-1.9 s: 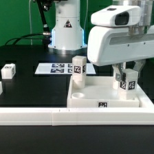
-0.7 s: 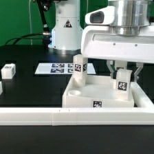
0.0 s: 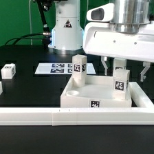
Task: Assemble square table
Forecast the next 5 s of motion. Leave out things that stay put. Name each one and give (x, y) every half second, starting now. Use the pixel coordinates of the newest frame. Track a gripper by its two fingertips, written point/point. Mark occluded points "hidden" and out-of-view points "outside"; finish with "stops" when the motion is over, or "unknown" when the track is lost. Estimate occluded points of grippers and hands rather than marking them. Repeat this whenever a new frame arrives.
gripper: (114, 75)/(137, 78) (103, 63)/(131, 64) (93, 63)/(122, 64) (56, 65)/(83, 65) (34, 65)/(62, 65) (7, 63)/(34, 64) outside/(7, 64) outside/(7, 63) outside/(8, 66) outside/(18, 66) outside/(15, 68)

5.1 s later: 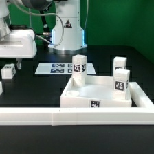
white table leg with tags: (9, 71) (9, 71) (9, 71) (9, 71) (9, 71) (9, 71) (9, 71) (10, 71) (13, 66) (16, 59) (18, 58)
gripper: outside/(15, 69) outside/(13, 68) outside/(16, 68) outside/(18, 67) outside/(17, 69) outside/(17, 68) outside/(18, 69) (5, 70)/(13, 70) (5, 69)/(14, 69) (12, 56)/(21, 56) (10, 58)/(20, 58)

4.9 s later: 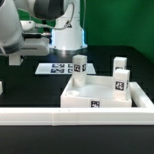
white table leg with tags: (16, 58) (23, 55) (25, 58) (34, 60) (50, 61) (52, 61) (66, 61) (68, 62) (68, 67) (68, 70) (70, 72)
gripper: (10, 58)/(20, 58) (18, 56)/(28, 56) (23, 57)/(34, 58) (29, 58)/(41, 59) (47, 59)/(59, 59) (46, 59)/(58, 60) (64, 60)/(77, 60) (62, 60)/(75, 61) (62, 66)/(75, 66) (61, 68)/(74, 69) (66, 71)/(78, 72)

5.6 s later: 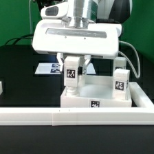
white table leg with tags: (72, 75) (73, 78) (73, 79) (74, 79) (74, 79) (74, 79) (74, 79) (74, 79) (74, 79) stops
gripper: (66, 73)/(78, 74) (68, 77)/(79, 78) (67, 78)/(79, 79) (67, 78)/(80, 80) (60, 77)/(87, 79) (64, 62)/(92, 63) (58, 67)/(86, 67) (58, 68)/(85, 69) (61, 70)/(83, 71) (66, 70)/(78, 71) (67, 70)/(78, 71)

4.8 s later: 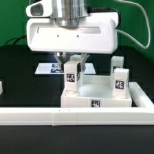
white table leg with tags: (77, 71) (77, 70) (74, 70) (71, 71) (71, 71) (71, 71) (71, 71) (71, 71) (71, 71) stops
white table leg with tags: (117, 72) (117, 71) (113, 70) (109, 69) (109, 69) (109, 69) (109, 69) (109, 69) (109, 69) stops
white table leg with tags: (121, 83) (123, 83) (124, 81) (125, 79) stops
white table leg with tags: (72, 79) (74, 79) (77, 79) (80, 79) stops
gripper: (66, 70)/(78, 71) (70, 70)/(79, 72) (76, 70)/(80, 73) (76, 69)/(82, 75) (74, 70)/(93, 75) (70, 71)/(95, 74) (67, 72)/(95, 72) (71, 72)/(86, 72) (72, 72)/(85, 72) (74, 72)/(84, 74) (75, 72)/(82, 75)

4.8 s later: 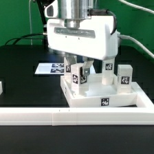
white square tabletop: (97, 90) (96, 90) (96, 90) (96, 90) (96, 90) (96, 90) (95, 91) (95, 91) (94, 90) (94, 90) (93, 90)
white table leg with tags: (70, 71) (69, 71) (69, 71) (69, 71) (69, 71) (69, 71) (69, 71) (68, 71) (67, 71) (66, 71) (64, 72)
white table leg with tags: (108, 69) (107, 69) (107, 69) (107, 69) (107, 69) (107, 69) (107, 70) (106, 70) (105, 69) (103, 69) (100, 68)
white table leg with tags: (125, 79) (125, 79) (125, 79) (125, 79) (125, 79) (124, 80) (123, 80) (122, 80) (122, 79) (123, 78) (122, 78)
gripper: (75, 72)/(83, 74) (76, 72)/(81, 75) (71, 71)/(87, 77) (67, 73)/(92, 75) (65, 73)/(93, 74) (64, 74)/(92, 73) (67, 74)/(87, 73) (71, 74)/(84, 74) (71, 74)/(83, 76) (76, 74)/(84, 77) (79, 75)/(82, 78)

